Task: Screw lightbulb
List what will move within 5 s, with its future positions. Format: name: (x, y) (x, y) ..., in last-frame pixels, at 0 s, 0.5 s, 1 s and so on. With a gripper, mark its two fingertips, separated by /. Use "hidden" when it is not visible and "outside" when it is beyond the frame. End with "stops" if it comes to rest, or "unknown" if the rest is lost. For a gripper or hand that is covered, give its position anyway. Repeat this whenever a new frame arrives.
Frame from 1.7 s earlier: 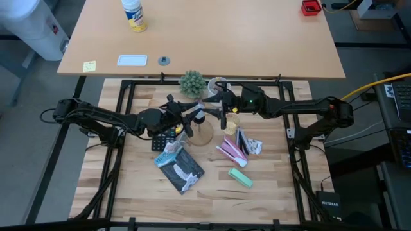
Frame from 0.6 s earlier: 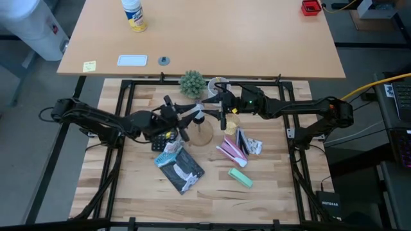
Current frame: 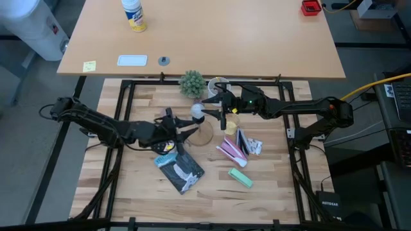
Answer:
robot's left gripper: (196, 122)/(198, 128) (194, 116)/(196, 121) (190, 111)/(193, 115) (190, 110)/(193, 115) (190, 111)/(193, 115) (191, 114)/(194, 118) (191, 116)/(194, 121) (191, 112)/(194, 117) (190, 102)/(194, 106) stops

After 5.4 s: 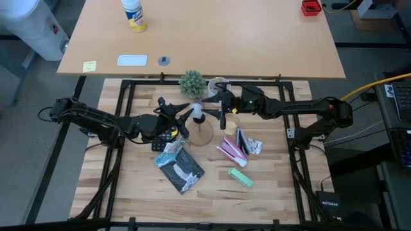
robot's left gripper: (190, 104)/(193, 109) (190, 104)/(193, 109) (190, 104)/(193, 109) (190, 104)/(193, 109) (190, 105)/(194, 109) (190, 105)/(194, 109) (191, 105)/(194, 109) (191, 105)/(194, 109) (193, 115)/(195, 120) (195, 115)/(198, 120) (192, 112)/(196, 116)

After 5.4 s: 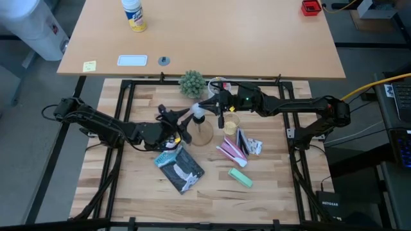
robot's left gripper: (190, 109)/(194, 113) (186, 105)/(190, 109) (184, 108)/(188, 112) (194, 122)/(194, 122) (193, 116)/(193, 116) (190, 112)/(190, 112) (195, 120)/(195, 120) (196, 117)/(196, 117) (193, 114)/(193, 114) (190, 109)/(190, 109) (186, 112)/(186, 112)

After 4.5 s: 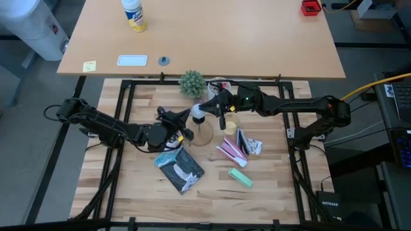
robot's left gripper: (190, 109)/(190, 109) (186, 112)/(186, 112) (196, 123)/(196, 123) (194, 116)/(194, 116) (190, 110)/(190, 110) (187, 108)/(187, 108) (199, 127)/(199, 127) (194, 118)/(195, 118) (192, 112)/(192, 112) (189, 106)/(189, 106) (194, 120)/(194, 120)

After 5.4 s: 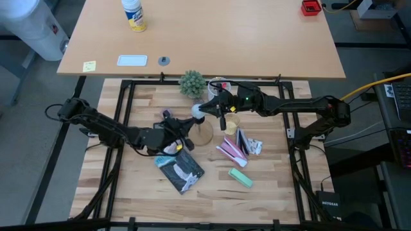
robot's left gripper: (196, 119)/(196, 119) (192, 112)/(192, 112) (190, 104)/(190, 104) (190, 108)/(190, 108) (198, 121)/(198, 121) (195, 115)/(195, 115) (193, 113)/(193, 113) (189, 109)/(189, 109) (189, 108)/(189, 108) (195, 108)/(195, 108) (196, 109)/(196, 109)

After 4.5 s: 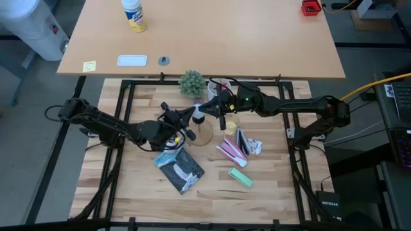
robot's left gripper: (195, 108)/(195, 108) (196, 109)/(196, 109) (196, 109)/(196, 109) (196, 109)/(196, 109) (196, 109)/(196, 109) (196, 109)/(196, 109) (196, 109)/(196, 109) (196, 116)/(196, 116) (195, 117)/(195, 118) (191, 112)/(191, 112) (190, 103)/(190, 103)

